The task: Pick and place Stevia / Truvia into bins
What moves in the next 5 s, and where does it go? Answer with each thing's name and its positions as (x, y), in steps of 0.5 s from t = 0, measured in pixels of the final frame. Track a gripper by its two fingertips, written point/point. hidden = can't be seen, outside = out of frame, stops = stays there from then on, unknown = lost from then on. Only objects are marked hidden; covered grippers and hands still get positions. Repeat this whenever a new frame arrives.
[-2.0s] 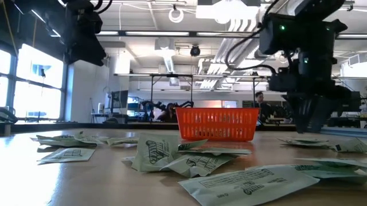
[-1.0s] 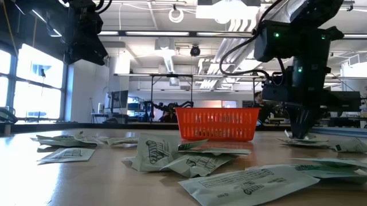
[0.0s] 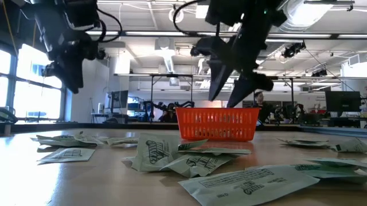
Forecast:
pale green sweetener packet: (310, 141) (310, 141) (310, 141) (310, 141) (310, 141) (310, 141) (310, 141) (310, 141) (303, 141) (295, 141) (305, 140)
robot's left gripper: (76, 93)/(81, 88) (75, 95)/(85, 89) (54, 116)/(69, 113) (52, 139)/(67, 141) (88, 129)/(89, 129) (171, 82)/(171, 82) (199, 110)/(205, 106) (168, 79)/(176, 72) (129, 80)/(137, 74) stops
robot's right gripper: (211, 99)/(227, 107) (242, 96)/(252, 101) (277, 99)/(285, 104) (272, 96)/(281, 100) (269, 97)/(281, 102) (267, 86)/(279, 93) (285, 86)/(291, 94) (317, 116)/(303, 118) (322, 142)/(294, 138) (311, 148)/(287, 147) (317, 147)/(310, 147)

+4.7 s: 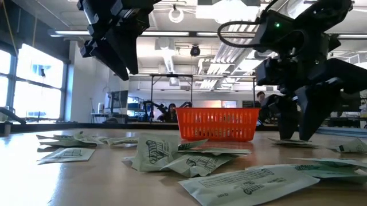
pale green sweetener packet: (292, 141) (314, 139) (283, 97) hidden hidden hidden hidden hidden hidden hidden hidden
pale green sweetener packet: (351, 146) (351, 146) (351, 146) (351, 146) (351, 146) (351, 146) (352, 146) (354, 146) (315, 112) (236, 89) hidden
pale green sweetener packet: (294, 143) (300, 143) stops
robot's left gripper: (128, 79)/(137, 73) (130, 79)/(139, 74) (130, 79)/(140, 74) (130, 79)/(139, 74) (124, 81)/(132, 77) (128, 85)/(136, 81) (129, 84)/(137, 80) (128, 85)/(135, 81) (128, 81)/(136, 76) (112, 72)/(119, 68) (93, 102)/(98, 98)
robot's right gripper: (310, 149)/(293, 149) (319, 142)/(319, 142) (291, 99)/(291, 99) (237, 88)/(237, 89) (254, 94)/(255, 100) (347, 117)/(320, 119) outside/(332, 146) outside (297, 104)/(296, 105) (224, 100)/(225, 101) (213, 85)/(219, 93)

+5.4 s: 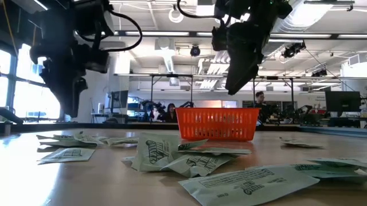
pale green sweetener packet: (92, 138) (89, 136) (87, 135) (97, 126) (178, 76) (204, 101) hidden hidden hidden hidden hidden
robot's left gripper: (75, 117)/(71, 114) (71, 134)/(59, 137) (73, 141)/(68, 142) (97, 125)/(96, 125) (178, 81)/(178, 81) (200, 105)/(201, 104) (189, 108)/(196, 102) (157, 86)/(160, 80) (114, 99)/(117, 94) (116, 102)/(121, 97) (120, 101)/(126, 95)
robot's right gripper: (228, 88)/(230, 95) (229, 89)/(231, 95) (230, 77)/(231, 83) (245, 46)/(249, 53) (263, 48)/(266, 53) (276, 50)/(279, 55) (281, 66)/(283, 71) (293, 82)/(289, 85) (300, 96)/(284, 102) (312, 113)/(289, 118) (304, 127)/(288, 134)

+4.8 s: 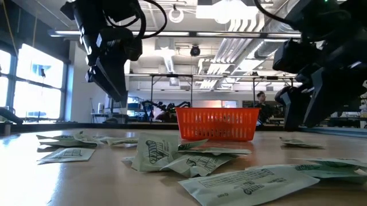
pale green sweetener packet: (301, 143) (301, 143) (300, 143) (300, 143) (299, 143) (291, 141) (282, 140) (269, 110) hidden hidden hidden
pale green sweetener packet: (298, 145) (298, 145) (297, 145) (296, 145) (295, 145) (292, 144) (290, 143) stops
robot's right gripper: (305, 125)/(286, 131) (300, 130)/(282, 132) (300, 136)/(285, 136) (288, 132)/(276, 134) (300, 143)/(283, 141) (292, 142)/(280, 144) (283, 145)/(282, 144) (277, 109)/(277, 109) (242, 92)/(243, 93) (251, 95)/(254, 100) (297, 127)/(279, 127)

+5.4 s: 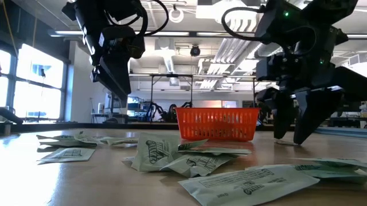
pale green sweetener packet: (287, 143) (280, 139) (281, 103) hidden hidden hidden hidden hidden hidden hidden hidden
pale green sweetener packet: (104, 139) (104, 139) (104, 139) (104, 139) (104, 139) (112, 131) (122, 120) (174, 100) hidden hidden hidden
robot's left gripper: (125, 100)/(130, 93) (125, 100)/(130, 93) (126, 99)/(131, 93) (118, 101)/(124, 93) (104, 113)/(103, 110) (110, 138)/(100, 141) (104, 140)/(103, 140) (190, 81)/(190, 81) (206, 105)/(208, 104) (158, 82)/(159, 77) (114, 63)/(117, 55)
robot's right gripper: (295, 143)/(278, 140) (292, 153)/(288, 152) (281, 104)/(281, 104) (226, 94)/(227, 97) (233, 71)/(233, 82) (243, 71)/(240, 81) (237, 61)/(244, 73) (261, 59)/(266, 68) (263, 61)/(268, 70) (276, 75)/(272, 86) (338, 91)/(308, 100)

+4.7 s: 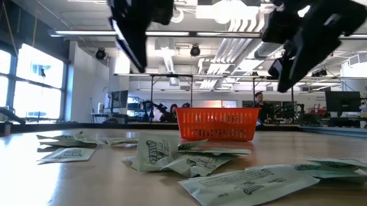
pale green sweetener packet: (335, 163) (335, 163) (335, 163) (335, 164) (316, 163) (272, 151) (231, 70) hidden hidden hidden hidden
pale green sweetener packet: (248, 185) (248, 185) (248, 185) (246, 182) (239, 179) (228, 183) stops
pale green sweetener packet: (318, 171) (318, 171) (318, 171) (318, 171) (302, 168) (261, 161) stops
robot's left gripper: (143, 73)/(145, 68) (94, 54)/(98, 45) (63, 42)/(62, 32) (54, 44)/(50, 39) (52, 49)/(49, 45) (54, 50)/(52, 47) (64, 52)/(63, 49) (103, 83)/(105, 81) (117, 119)/(129, 116) (117, 139)/(126, 140) (123, 142)/(126, 145)
robot's right gripper: (292, 80)/(280, 92) (360, 101)/(316, 109) outside/(311, 136) (349, 144)/(296, 147) (335, 176)/(293, 169) (266, 151)/(266, 151) (229, 68)/(229, 68) (221, 95)/(226, 99) (254, 83)/(261, 86) stops

